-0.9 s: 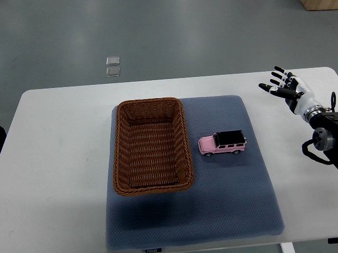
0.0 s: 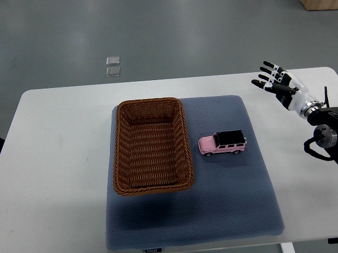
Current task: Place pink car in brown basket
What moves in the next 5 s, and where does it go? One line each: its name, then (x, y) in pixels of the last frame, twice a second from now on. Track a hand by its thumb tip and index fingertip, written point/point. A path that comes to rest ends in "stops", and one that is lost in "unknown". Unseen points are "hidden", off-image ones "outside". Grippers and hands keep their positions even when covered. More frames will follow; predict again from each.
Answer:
pink toy car: (222, 143) (222, 143) (222, 143) (222, 143) (222, 143) (224, 134) (220, 121) (184, 101) (140, 125) (153, 136) (153, 136)
white and black robot hand: (252, 82)/(264, 62) (244, 84)/(246, 57) (235, 108)/(219, 73) (232, 146)/(204, 119) (231, 157)/(203, 131) (232, 145)/(210, 124) (227, 129)/(209, 111) (192, 109)/(174, 90) (150, 130)/(129, 109) (161, 136)/(135, 112) (158, 100)/(139, 64)

